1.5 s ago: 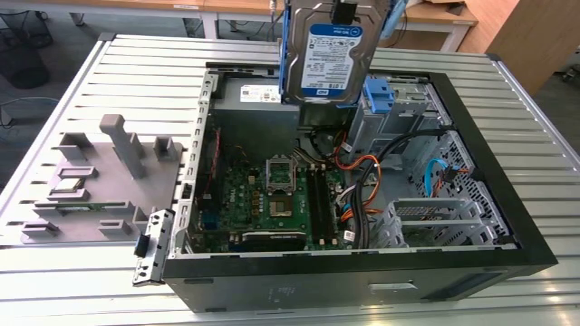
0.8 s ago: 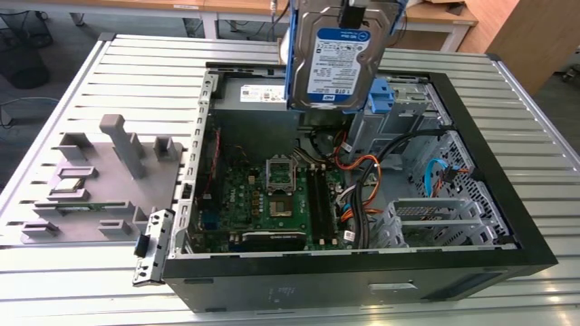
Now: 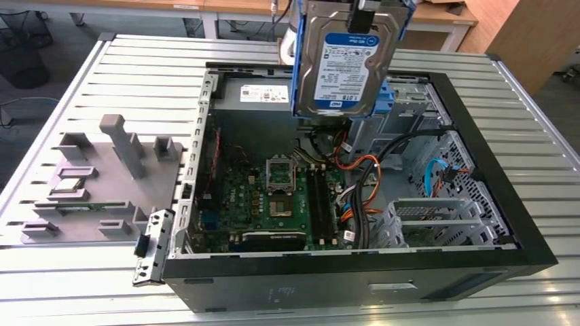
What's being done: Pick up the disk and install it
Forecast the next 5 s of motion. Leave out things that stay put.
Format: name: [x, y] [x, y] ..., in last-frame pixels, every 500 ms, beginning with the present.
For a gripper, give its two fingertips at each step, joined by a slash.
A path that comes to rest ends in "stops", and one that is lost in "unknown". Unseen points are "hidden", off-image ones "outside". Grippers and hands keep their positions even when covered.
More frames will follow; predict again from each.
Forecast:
hard disk in blue caddy: [348, 56] [351, 60] [353, 63] [355, 67] [357, 72] [358, 77] [359, 82] [360, 87] [363, 92] [364, 95] [365, 97]
gripper: [350, 20]/[354, 32] [353, 23]/[358, 35] [355, 27]/[360, 38] [357, 31]/[362, 43] [358, 35]/[364, 47] [360, 39]/[365, 51] [361, 43]/[367, 56] [363, 49]/[369, 62] [365, 54]/[371, 68] [366, 58]/[372, 73] [366, 59]/[373, 74]

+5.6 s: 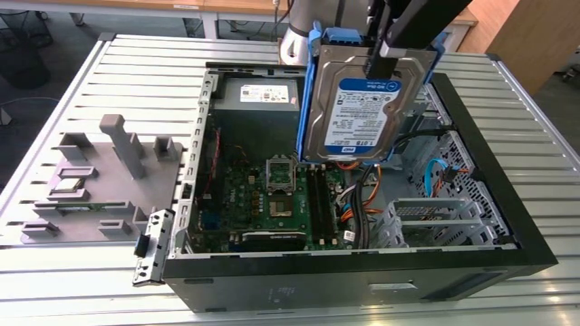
hard disk in blue caddy: [366, 99] [367, 100] [369, 101] [372, 105] [377, 109] [380, 110] [381, 111] [382, 115] [385, 119] [388, 122] [391, 126]
gripper: [367, 61]/[373, 76] [368, 62]/[374, 79] [369, 63]/[374, 80] [372, 67]/[378, 85] [379, 70]/[386, 88] [382, 70]/[388, 88] [382, 71]/[389, 89] [384, 76]/[391, 95] [385, 81]/[392, 100] [388, 84]/[395, 103] [393, 87]/[401, 106]

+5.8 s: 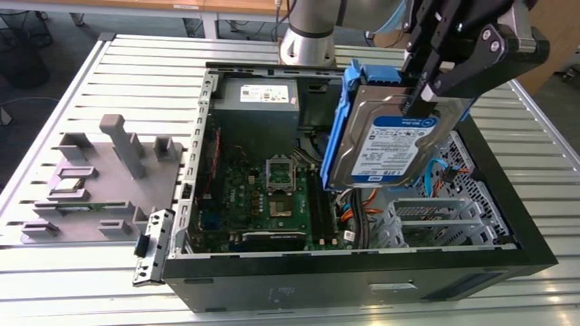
hard disk in blue caddy: [396, 131] [403, 135] [410, 139] [418, 142] [429, 145] [440, 147] [451, 149] [459, 152] [462, 155] stops
gripper: [402, 93]/[410, 113] [408, 98]/[417, 117] [418, 102]/[427, 122] [431, 105]/[441, 125] [443, 107]/[454, 128] [456, 109]/[467, 129] [469, 111]/[481, 131] [478, 115]/[491, 135] [482, 119]/[495, 139] [481, 120]/[494, 140] [480, 124]/[492, 144]

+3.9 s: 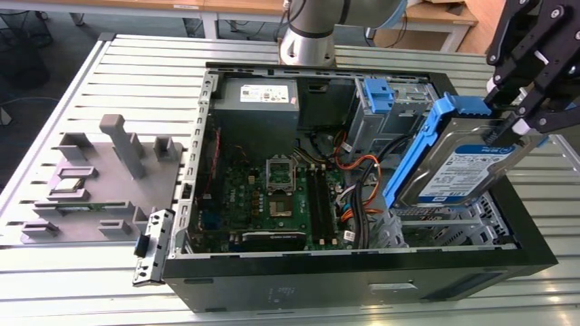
hard disk in blue caddy: [462, 155] [462, 157] [462, 159] [464, 161] [466, 163] [469, 165] stops
gripper: [482, 118]/[494, 139] [482, 119]/[494, 139] [480, 123]/[492, 143] [485, 125]/[498, 145] [487, 128]/[500, 148] [488, 129]/[500, 149] [494, 130]/[507, 150] stops

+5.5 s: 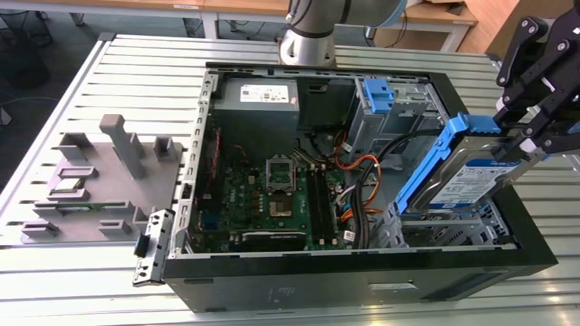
hard disk in blue caddy: [470, 168] [470, 168] [470, 168] [470, 169] [470, 169] [470, 170] [469, 171] [467, 173] [466, 175] [464, 177] [461, 182]
gripper: [492, 133]/[504, 154] [493, 134]/[505, 154] [493, 135]/[504, 155] [493, 135]/[504, 155] [493, 135]/[505, 156] [492, 137]/[504, 157] [491, 138]/[502, 158] [489, 141]/[500, 160] [488, 141]/[499, 161] [485, 146]/[496, 165] [481, 151]/[491, 171]

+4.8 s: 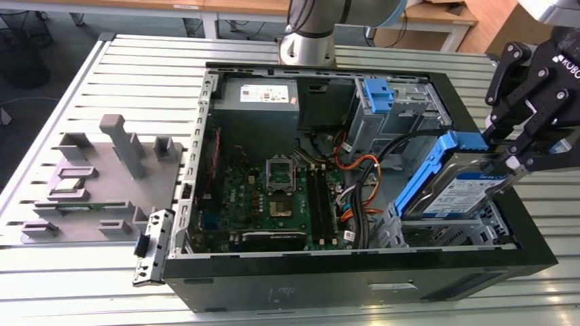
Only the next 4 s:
hard disk in blue caddy: [462, 180] [459, 185] [456, 189] [446, 201] [435, 214] [424, 227] stops
gripper: [482, 149]/[493, 169] [478, 154]/[488, 174] [473, 160]/[483, 180] [473, 160]/[483, 180] [472, 158]/[484, 183] [469, 161]/[482, 186] [465, 165]/[477, 190] [461, 169]/[473, 194] [459, 172]/[471, 196]

